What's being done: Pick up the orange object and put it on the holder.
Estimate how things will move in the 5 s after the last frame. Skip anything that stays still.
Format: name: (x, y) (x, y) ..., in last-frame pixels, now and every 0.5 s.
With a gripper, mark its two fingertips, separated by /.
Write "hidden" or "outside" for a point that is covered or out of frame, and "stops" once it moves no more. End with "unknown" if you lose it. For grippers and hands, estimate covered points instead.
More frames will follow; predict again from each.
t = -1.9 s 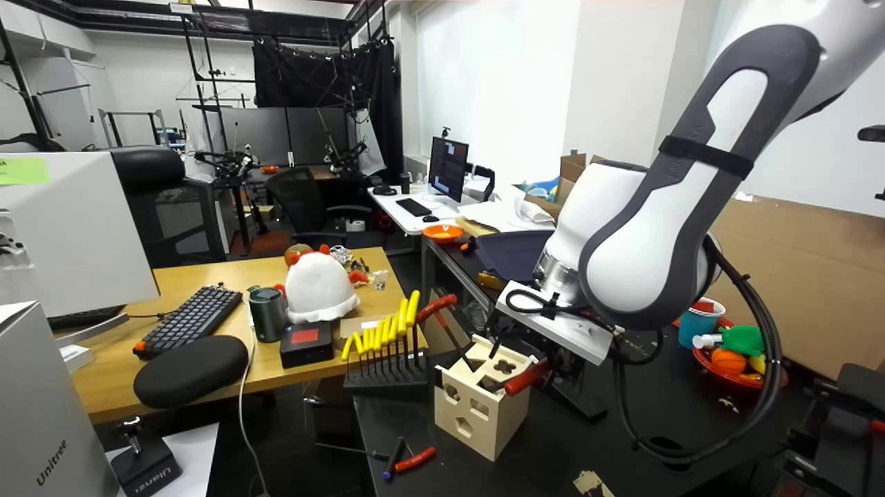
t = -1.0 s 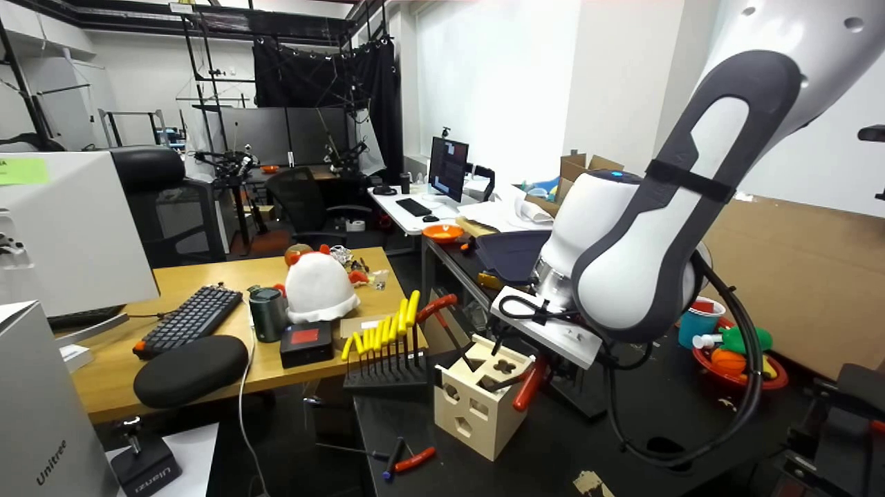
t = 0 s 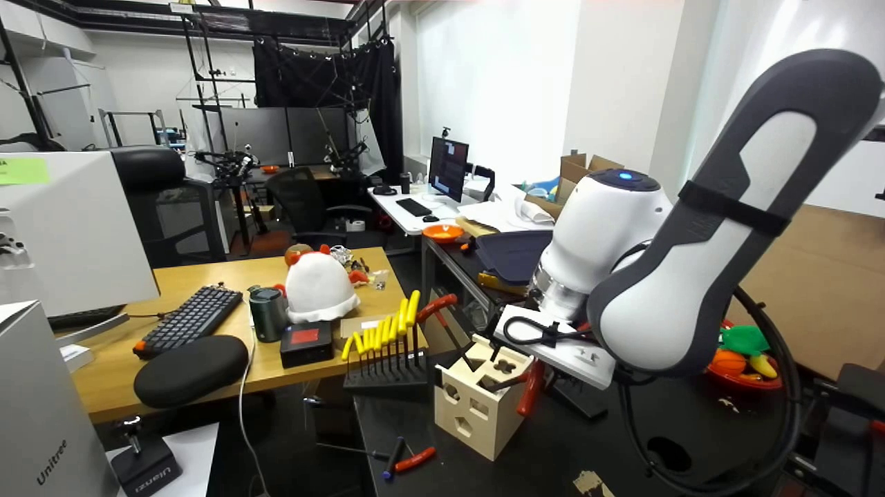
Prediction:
gripper: (545, 381)/(495, 356) (554, 377)/(503, 356) (560, 373)/(509, 353) (554, 371)/(504, 348) (550, 380)/(501, 355) (549, 379)/(500, 354) (545, 369)/(497, 345) (541, 376)/(489, 350) (570, 394)/(513, 365) (573, 368)/(520, 340) (555, 362)/(506, 333)

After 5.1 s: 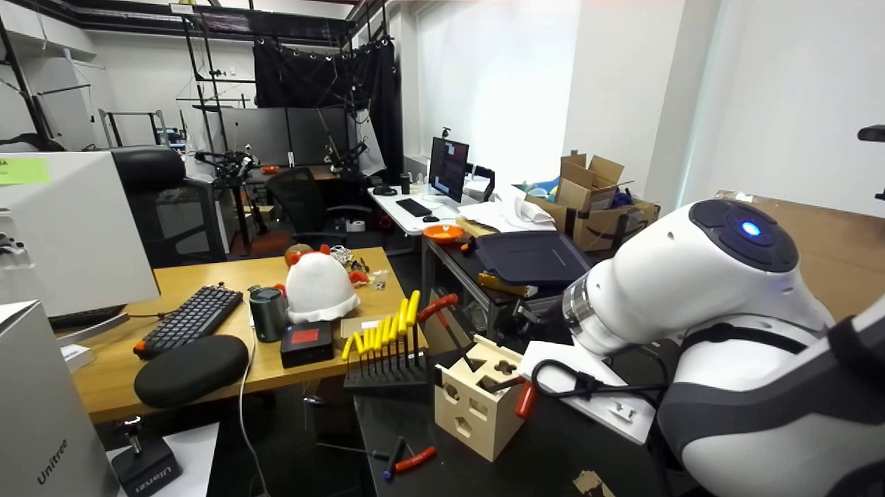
gripper: (552, 367)/(502, 339) (549, 376)/(500, 347) (546, 370)/(498, 339) (544, 369)/(496, 335) (549, 374)/(501, 339) (556, 392)/(507, 359) (558, 388)/(510, 355) (558, 396)/(508, 365) (558, 397)/(508, 370) (559, 399)/(508, 375) (557, 391)/(507, 368)

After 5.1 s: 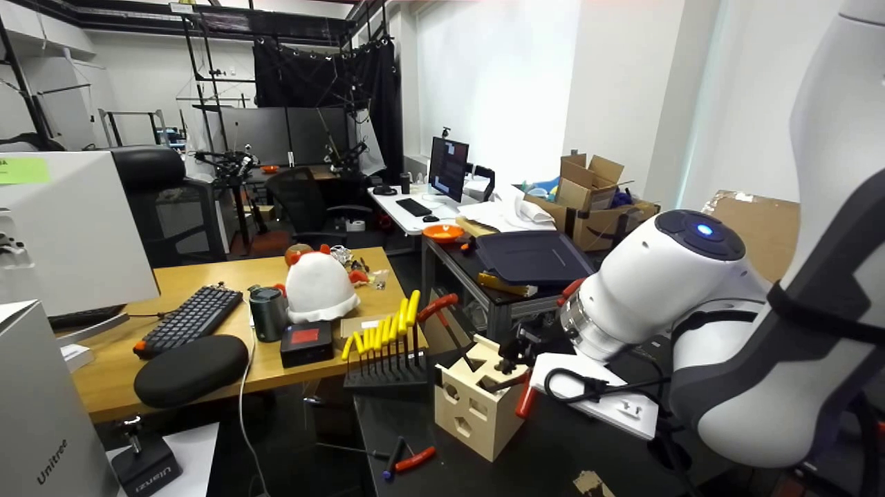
large orange T-handle hex key: (519, 388) (519, 388) (519, 387) (519, 385) (522, 381) (516, 374) (502, 357) (487, 337) (476, 320) (466, 304) (461, 285)
gripper: (556, 390)/(506, 367) (538, 384)/(504, 369) (523, 378)/(513, 374) (524, 376)/(515, 372) (530, 372)/(520, 367) (528, 366)/(517, 362) (510, 338)/(499, 336) (494, 314)/(482, 313) (470, 303)/(458, 302) (465, 295)/(453, 296) (464, 266)/(453, 266)

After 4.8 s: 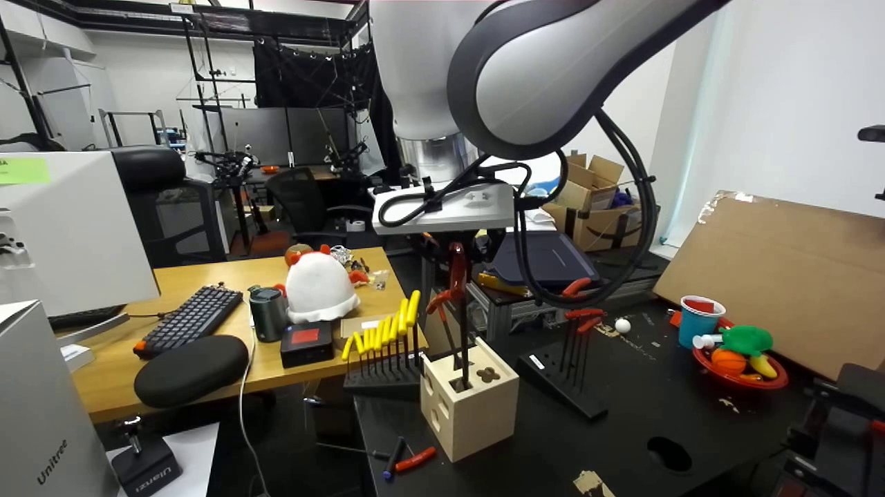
large orange T-handle hex key: (459, 294) (464, 270) (483, 246) (519, 242) (545, 249) (548, 254) (536, 250) (529, 235) (542, 240) (548, 244) (551, 253)
gripper: (466, 280)/(454, 280) (464, 250)/(453, 249) (486, 229)/(475, 228) (533, 220)/(522, 218) (554, 234)/(542, 232) (555, 236)/(543, 235) (545, 234)/(535, 232) (538, 218)/(530, 216) (552, 223)/(544, 220) (559, 227)/(552, 224) (562, 237)/(555, 234)

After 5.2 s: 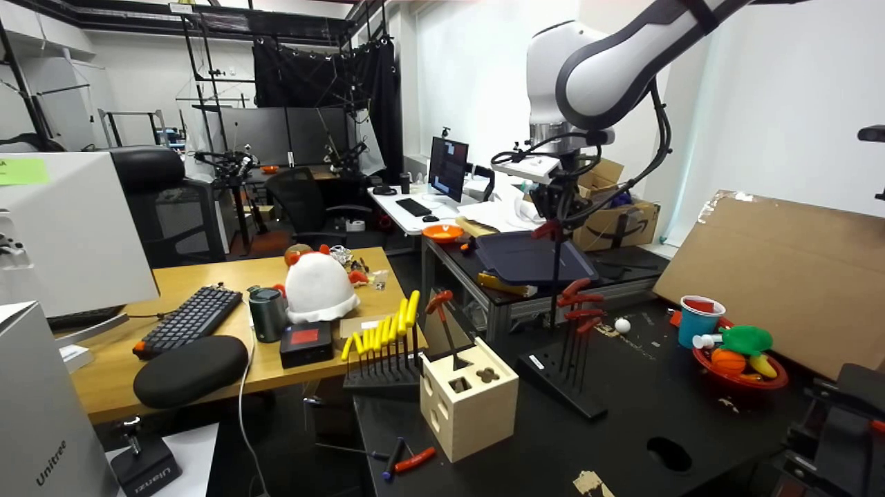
large orange T-handle hex key: (552, 258) (551, 267) (551, 274) (552, 280) (551, 284) (551, 286) (550, 286) (549, 288) (548, 290) (544, 292) (540, 294)
gripper: (561, 241)/(555, 239) (560, 250)/(554, 247) (561, 257)/(555, 254) (563, 262)/(557, 259) (559, 266)/(553, 263) (561, 268)/(555, 265) (557, 266)/(551, 263) (558, 271)/(552, 267) (557, 271)/(551, 268) (554, 274)/(548, 271) (549, 277)/(543, 274)

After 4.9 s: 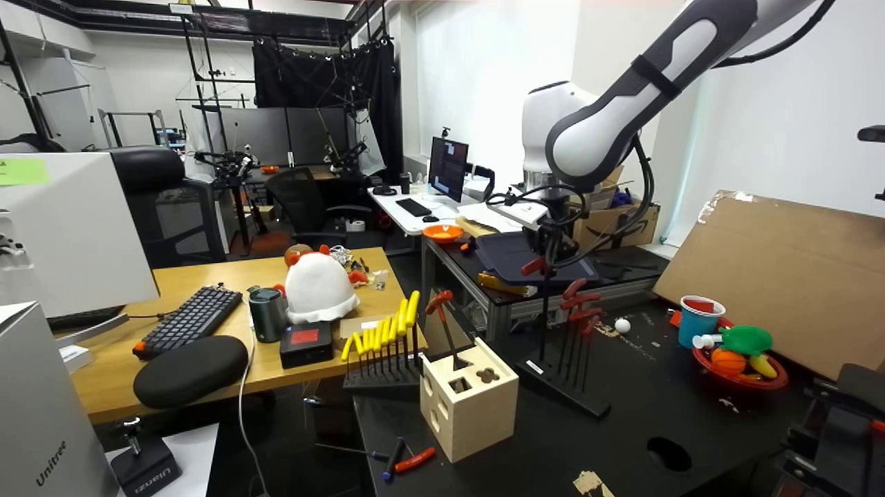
gripper: (550, 276)/(544, 273) (548, 278)/(541, 274) (549, 278)/(543, 275) (558, 280)/(552, 276) (572, 282)/(567, 277) (570, 283)/(565, 278) (566, 275)/(559, 272) (554, 274)/(548, 271) (559, 271)/(552, 269) (555, 268)/(548, 265) (561, 273)/(554, 270)

